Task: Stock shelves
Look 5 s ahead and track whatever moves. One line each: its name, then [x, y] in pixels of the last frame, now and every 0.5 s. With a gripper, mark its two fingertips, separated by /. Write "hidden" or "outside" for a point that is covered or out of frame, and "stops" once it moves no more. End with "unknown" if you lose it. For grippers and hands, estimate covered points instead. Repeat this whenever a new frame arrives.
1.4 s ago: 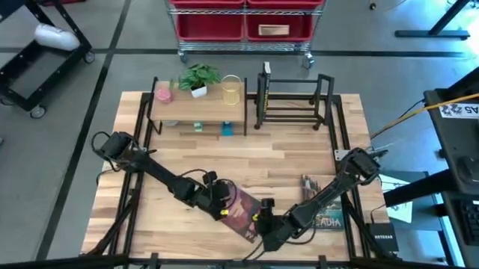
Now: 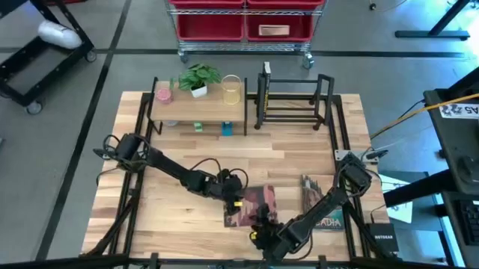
pink and maroon book: [250, 206] [256, 201] [263, 196] [269, 191] [278, 147] [286, 102] [282, 91] [279, 90] [278, 88] [275, 91] [275, 91]
left gripper: [239, 205]/[242, 199] [236, 199]/[237, 192] [233, 194]/[232, 185] [230, 188]/[227, 179] [228, 189]/[225, 180] stops
right gripper: [252, 217]/[260, 215] [258, 210]/[265, 208] [265, 203]/[270, 201] [271, 196]/[275, 194] [276, 152]/[279, 149] [281, 109]/[284, 105] [278, 98]/[281, 94] [276, 96]/[279, 92] [275, 94]/[278, 90] [272, 96]/[275, 92] [271, 96]/[274, 92]

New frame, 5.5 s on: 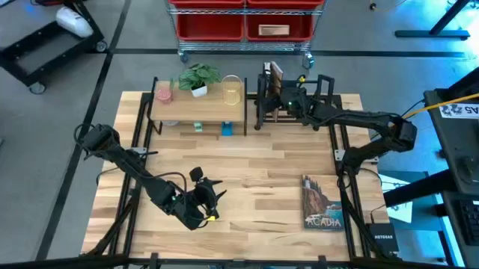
right gripper: [267, 101]/[272, 90] [266, 107]/[271, 96] [267, 107]/[272, 97] [269, 107]/[273, 98] [270, 107]/[274, 99] [270, 104]/[271, 99] [269, 103]/[270, 98] [272, 98]/[274, 93] [287, 140]/[284, 133] [311, 198]/[317, 193] [310, 201]/[316, 197]

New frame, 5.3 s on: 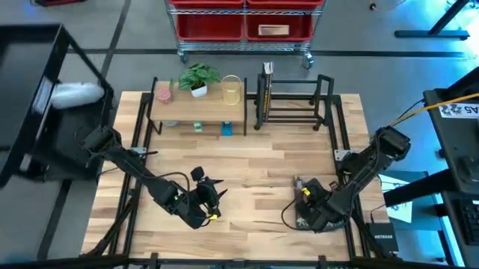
Acadia book: [314, 203] [275, 200] [269, 200] [264, 200] [262, 200] [264, 198] [266, 197] stops
left gripper: [228, 189]/[224, 180] [229, 189]/[225, 180] [232, 191]/[230, 183] [236, 193]/[236, 186] [240, 194]/[241, 188] [245, 193]/[246, 187] [250, 192]/[251, 186] stops
right gripper: [310, 203]/[316, 199] [269, 201]/[274, 195] [267, 201]/[271, 195] [264, 201]/[269, 195] [266, 202]/[270, 196] [273, 205]/[277, 200] [280, 209]/[284, 203] [275, 205]/[280, 201] [276, 208]/[281, 204] [278, 209]/[282, 205] [273, 208]/[278, 205]

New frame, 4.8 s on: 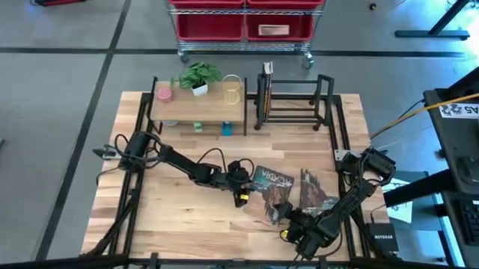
Acadia book: [269, 195] [267, 199] [267, 199] [278, 190] [295, 105] [288, 89] [280, 92] [277, 90] stops
left gripper: [254, 191]/[254, 186] [253, 193]/[254, 189] [253, 194]/[254, 189] [244, 196]/[246, 188] [243, 195]/[240, 185] [240, 198]/[237, 187] stops
right gripper: [273, 207]/[278, 204] [272, 209]/[278, 206] [271, 202]/[275, 198] [277, 192]/[281, 189] [297, 120]/[302, 117] [284, 95]/[288, 92] [275, 96]/[279, 94] [272, 95]/[277, 93] stops

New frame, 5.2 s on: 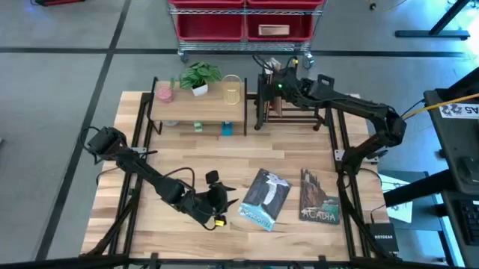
left gripper: [239, 200]/[236, 189] [239, 200]/[236, 189] [239, 200]/[236, 189] [239, 200]/[236, 189] [239, 200]/[236, 189] [239, 200]/[236, 189] [242, 199]/[243, 189] [247, 198]/[251, 189] [250, 196]/[252, 190] [251, 194]/[253, 189] [254, 190]/[255, 185]
right gripper: [270, 94]/[278, 91] [267, 96]/[276, 93] [266, 98]/[275, 94] [266, 100]/[273, 96] [272, 107]/[275, 100] [283, 150]/[286, 143] [285, 187]/[290, 180] [284, 213]/[290, 207] [278, 210]/[285, 205] [274, 208]/[281, 204] [266, 208]/[272, 203]

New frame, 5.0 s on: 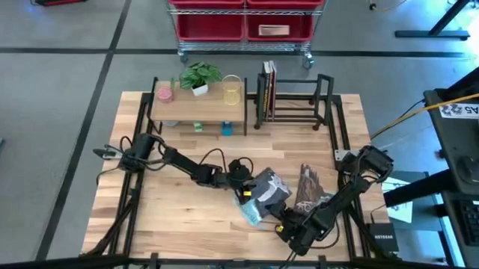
blue waterfall book: [262, 197] [260, 198] [260, 198] [258, 197] [256, 196] [262, 196] [277, 176] [290, 116] [293, 96] [292, 85] [284, 88]
left gripper: [254, 190]/[255, 185] [254, 190]/[256, 186] [254, 191]/[256, 186] [254, 190]/[256, 186] [254, 190]/[256, 186] [252, 191]/[252, 185] [246, 191]/[243, 180] [239, 197]/[235, 186] [238, 194]/[234, 183] stops
right gripper: [266, 208]/[272, 203] [263, 207]/[270, 203] [263, 207]/[269, 203] [261, 203]/[268, 200] [258, 200]/[263, 197] [263, 201]/[268, 198] [280, 185]/[285, 182] [297, 134]/[301, 131] [297, 109]/[301, 106] [292, 95]/[296, 92] [284, 98]/[289, 95]

